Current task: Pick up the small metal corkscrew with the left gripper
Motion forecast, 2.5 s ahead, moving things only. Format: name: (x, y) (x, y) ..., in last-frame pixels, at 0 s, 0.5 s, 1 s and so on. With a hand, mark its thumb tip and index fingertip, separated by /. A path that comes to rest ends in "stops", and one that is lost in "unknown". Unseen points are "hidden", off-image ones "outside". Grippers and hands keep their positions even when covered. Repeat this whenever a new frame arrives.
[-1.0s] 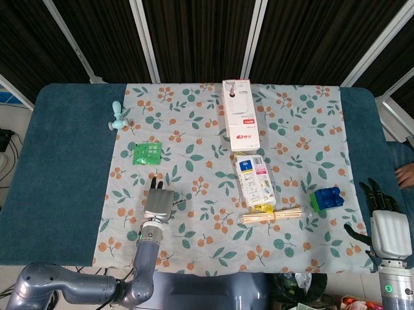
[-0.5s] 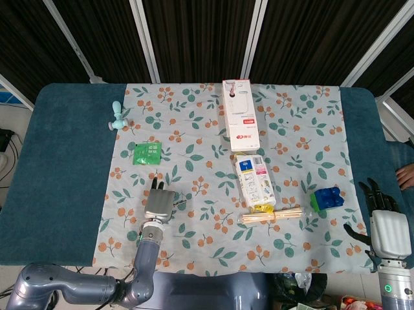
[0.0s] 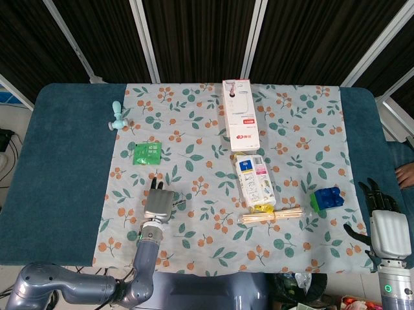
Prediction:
small metal corkscrew: (176, 203) (175, 203) (175, 199) (173, 193) (179, 185) (186, 176)
left robot hand: (169, 206)/(168, 202) (168, 205)/(168, 202) (168, 201)/(167, 197) (166, 195)/(167, 191) (173, 187)/(173, 183) (180, 178)/(180, 174)

